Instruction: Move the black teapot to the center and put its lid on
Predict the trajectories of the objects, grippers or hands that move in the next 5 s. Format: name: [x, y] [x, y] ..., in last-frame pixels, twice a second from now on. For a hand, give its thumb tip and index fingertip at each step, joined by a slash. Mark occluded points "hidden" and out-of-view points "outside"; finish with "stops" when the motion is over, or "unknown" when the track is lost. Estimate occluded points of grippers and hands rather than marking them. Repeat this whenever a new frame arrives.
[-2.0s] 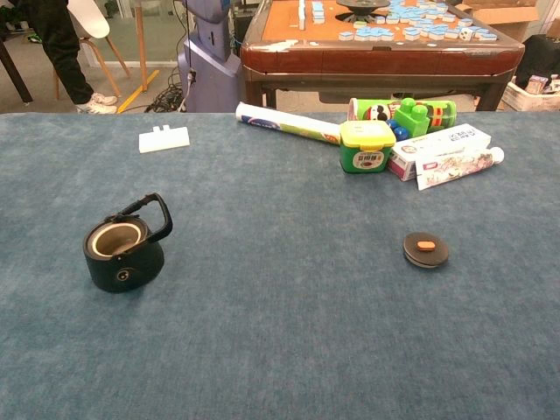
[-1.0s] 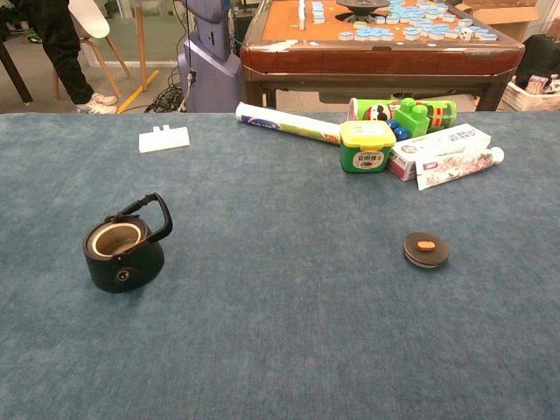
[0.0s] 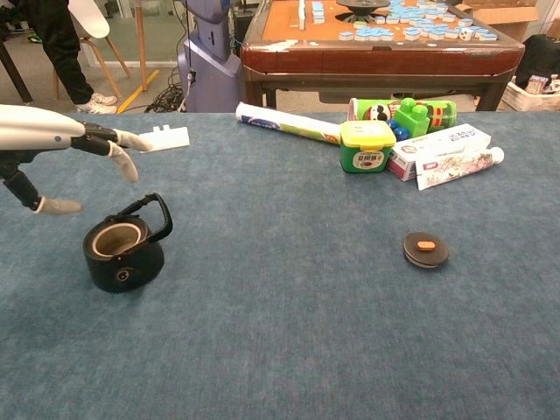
black teapot: [126, 247] [126, 247] [126, 247] [126, 247] [120, 248] [121, 244] [134, 193] [172, 179] [227, 212] [243, 227] [246, 233]
left robot hand: [80, 207]/[134, 179] [111, 211]/[162, 186] [130, 219]/[177, 195] [137, 230]/[177, 212] [139, 224]/[158, 215] [121, 206]/[125, 200] [113, 165]/[111, 157] [143, 138]/[141, 129] [207, 157]/[203, 150] [247, 178]/[243, 171] [253, 192]/[248, 184]

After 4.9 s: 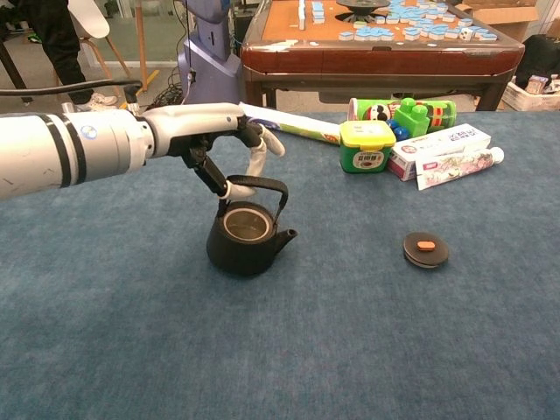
left robot hand: [254, 191]/[249, 183] [248, 195]/[244, 187] [235, 197]/[235, 186] [222, 195]/[260, 129] [208, 186]/[241, 122] [115, 165]/[143, 89] outside outside outside outside outside
right robot hand: outside outside outside outside outside outside outside [520, 252]/[454, 197] [483, 258]/[425, 212] [463, 265]/[412, 226] [449, 267]/[402, 228]

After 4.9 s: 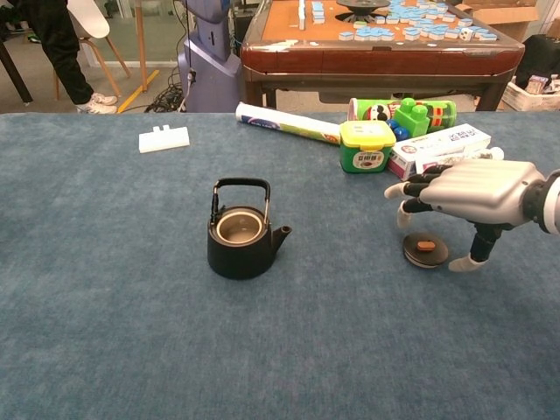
round black lid with orange knob: [425, 250] [425, 250] [425, 250] [414, 237] [375, 214] [299, 193] [248, 206] [241, 215] [238, 221] stops
right robot hand: [451, 266]/[403, 227] [443, 270]/[398, 233] [435, 270]/[399, 237] [423, 256]/[390, 225] [383, 233]/[352, 202] [309, 212]/[276, 182] [260, 225]/[225, 197] [252, 234]/[220, 206] [249, 231]/[219, 207] [250, 224]/[206, 190] [274, 238]/[215, 198]

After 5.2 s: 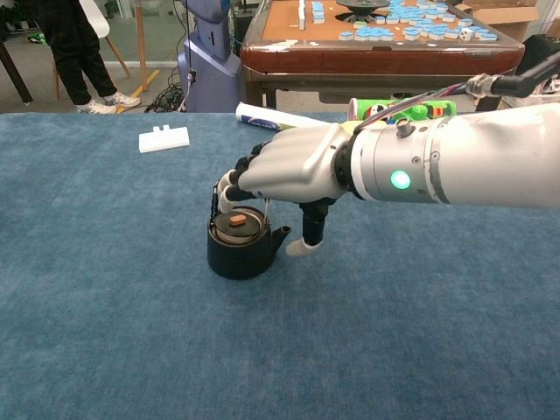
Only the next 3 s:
right robot hand: [289, 250]/[226, 211] [290, 257]/[228, 221] [285, 255]/[227, 222] [277, 254]/[223, 223] [287, 233]/[237, 200] [366, 188]/[318, 139] [455, 167]/[409, 103]

